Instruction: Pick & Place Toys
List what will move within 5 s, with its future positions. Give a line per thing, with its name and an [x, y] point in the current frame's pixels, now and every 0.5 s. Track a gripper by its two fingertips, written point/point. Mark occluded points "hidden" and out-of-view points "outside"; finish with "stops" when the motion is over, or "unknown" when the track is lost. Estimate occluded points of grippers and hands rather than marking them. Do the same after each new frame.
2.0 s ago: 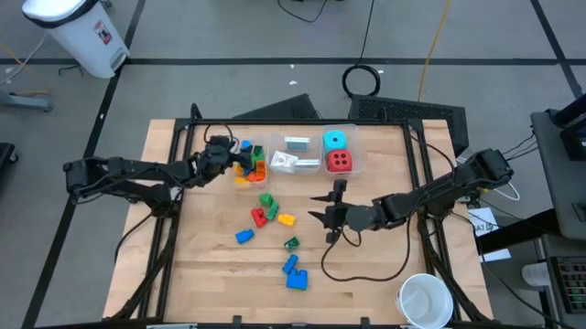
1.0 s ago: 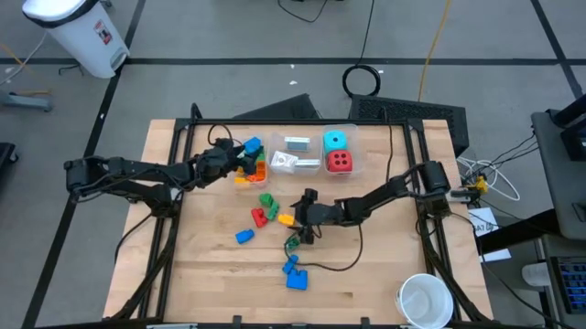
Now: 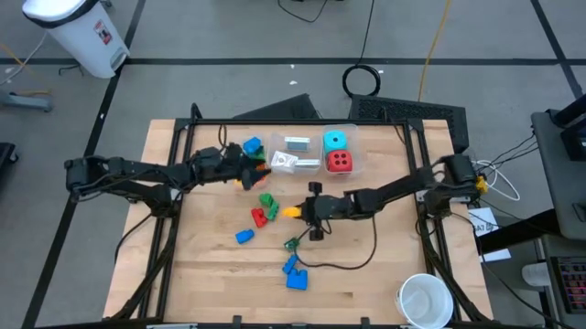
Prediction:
yellow toy block: [292, 212] [295, 202] [295, 200] [296, 199] [281, 179] [248, 155] [235, 149] stops
dark green toy block: [292, 244] [292, 244] [292, 244] [292, 244] [292, 244] [292, 244] [292, 244] [292, 244] [292, 244] [292, 244] [293, 228]
robot's left gripper: [266, 161]/[271, 170] [276, 183]/[278, 196] [298, 194]/[300, 208] [301, 195]/[302, 203] [293, 178]/[295, 184] [248, 150]/[254, 154] [227, 147]/[241, 149] [239, 152]/[254, 158] [269, 165]/[275, 180] stops
robot's right gripper: [294, 216]/[294, 211] [297, 202]/[298, 198] [298, 201]/[299, 197] [299, 202]/[300, 197] [302, 205]/[304, 194] [309, 204]/[312, 192] [307, 204]/[310, 192] [305, 212]/[307, 200] [300, 246]/[297, 230] [293, 248]/[289, 235] [291, 243]/[289, 238]

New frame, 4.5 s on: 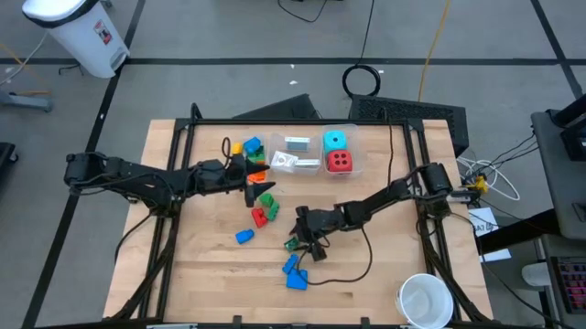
dark green toy block: [292, 244] [293, 228] [295, 213] [296, 200] [295, 198] [294, 196] [278, 173] [252, 157] [249, 152] [257, 154] [257, 154]
robot's left gripper: [270, 167]/[275, 182] [270, 168]/[275, 183] [271, 172]/[275, 184] [274, 182]/[278, 194] [297, 188]/[302, 202] [301, 194]/[303, 200] [285, 171]/[288, 174] [247, 150]/[251, 152] [242, 149]/[252, 152] [258, 159]/[266, 167] [266, 184]/[270, 196]
robot's right gripper: [293, 248]/[289, 235] [291, 243]/[289, 238] [296, 229]/[295, 223] [296, 201]/[297, 196] [296, 200]/[297, 195] [296, 199]/[297, 193] [304, 202]/[306, 192] [313, 201]/[316, 190] [311, 207]/[314, 195] [307, 258]/[304, 238] [287, 284]/[284, 264]

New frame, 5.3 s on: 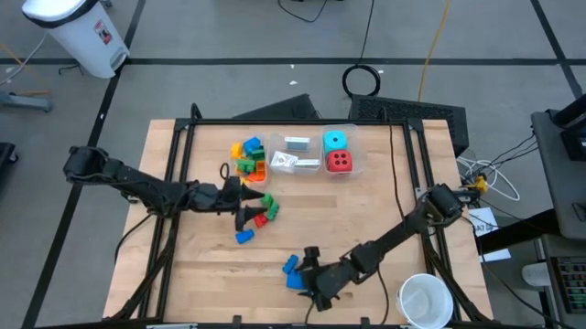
large blue toy block: [297, 280] [293, 274] [290, 273] [289, 248] [283, 220] [275, 198] [258, 158] [234, 142] [240, 152] [241, 157] [241, 157]
robot's left gripper: [266, 196]/[268, 209] [265, 202]/[267, 216] [265, 202]/[267, 216] [270, 206]/[272, 216] [283, 210]/[282, 223] [286, 198]/[286, 205] [257, 148]/[261, 153] [233, 137]/[242, 143] [240, 151]/[252, 162] [253, 173]/[258, 187] [253, 185]/[256, 201]
robot's right gripper: [296, 292]/[293, 273] [294, 278]/[293, 262] [293, 280]/[290, 265] [290, 254]/[290, 239] [283, 222]/[284, 209] [279, 206]/[281, 193] [283, 193]/[291, 177] [285, 190]/[292, 175] [284, 209]/[290, 193] [292, 248]/[292, 232] [290, 261]/[289, 246]

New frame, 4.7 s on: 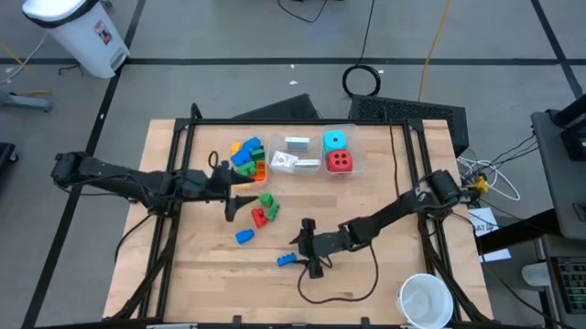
long blue toy block: [287, 260] [285, 257] [284, 254] [280, 243] [277, 217] [275, 203] [274, 204] [266, 189] [251, 162] [247, 147] [258, 150]
robot's left gripper: [256, 180]/[259, 196] [252, 187]/[254, 202] [251, 187]/[254, 201] [250, 179]/[253, 196] [257, 185]/[256, 202] [268, 191]/[269, 209] [279, 198]/[279, 215] [279, 199]/[280, 205] [253, 160]/[257, 163] [243, 143]/[254, 149] [255, 166]/[263, 180]
robot's right gripper: [290, 260]/[289, 244] [290, 261]/[289, 248] [288, 252]/[287, 246] [285, 240]/[285, 239] [286, 211]/[286, 209] [283, 194]/[284, 193] [282, 202]/[282, 201] [285, 209]/[285, 205] [291, 228]/[293, 214] [294, 238]/[297, 223] [294, 237]/[296, 222]

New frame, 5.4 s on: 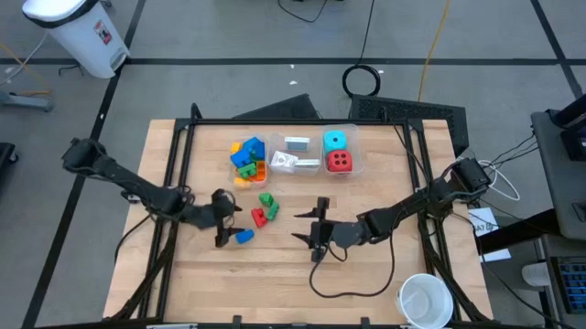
small blue toy block: [244, 236] [244, 236] [244, 235] [258, 245] [271, 248] [272, 247] [266, 221] [250, 170] [239, 143] stops
robot's left gripper: [244, 211]/[246, 230] [240, 226]/[244, 242] [245, 227]/[248, 242] [260, 246]/[260, 253] [274, 249]/[273, 255] [275, 247]/[275, 254] [275, 228]/[274, 236] [246, 162]/[251, 168] [236, 141]/[242, 144] [232, 135]/[248, 146] [250, 168]/[255, 182]
robot's right gripper: [292, 232]/[294, 217] [292, 232]/[294, 217] [292, 238]/[292, 224] [289, 242]/[289, 228] [274, 257]/[271, 240] [271, 254]/[270, 246] [278, 238]/[281, 226] [295, 216]/[299, 202] [301, 199]/[305, 187] [300, 200]/[303, 187] [299, 205]/[302, 191]

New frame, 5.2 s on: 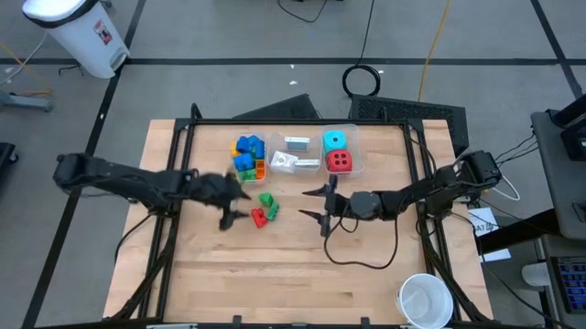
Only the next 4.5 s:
red toy block: [259, 218] [260, 218] [260, 218] [263, 227] [265, 237] [266, 237] [266, 227] [247, 181] [239, 148] [246, 142]
robot's left gripper: [252, 197]/[253, 212] [261, 210]/[258, 227] [260, 208]/[257, 223] [261, 220]/[260, 235] [266, 227]/[261, 243] [271, 230]/[266, 246] [273, 231]/[271, 241] [246, 164]/[252, 173] [235, 144]/[243, 148] [239, 139]/[254, 146]

